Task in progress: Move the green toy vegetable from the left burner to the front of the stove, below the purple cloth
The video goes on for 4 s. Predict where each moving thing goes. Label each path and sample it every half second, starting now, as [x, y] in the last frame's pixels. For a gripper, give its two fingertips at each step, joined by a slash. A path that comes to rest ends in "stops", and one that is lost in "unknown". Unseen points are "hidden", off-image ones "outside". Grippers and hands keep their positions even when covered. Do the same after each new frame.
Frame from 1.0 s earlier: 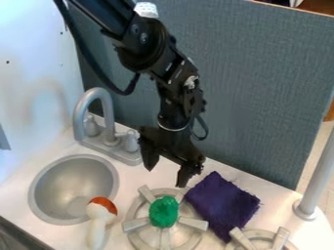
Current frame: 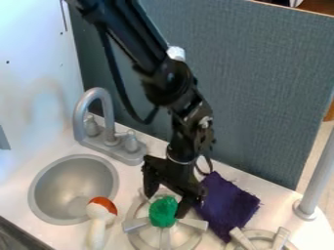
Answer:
green toy vegetable: [163, 212] [163, 212] [163, 212] [163, 211] [160, 205] [166, 192] hidden hidden hidden
black robot gripper: [149, 198]/[178, 218] [148, 199]/[178, 219] [146, 203]/[173, 221] [149, 208]/[170, 223] [149, 205]/[165, 213] [158, 200]/[175, 208] [176, 236]/[195, 238] [184, 248]/[206, 248] [187, 239]/[212, 248]

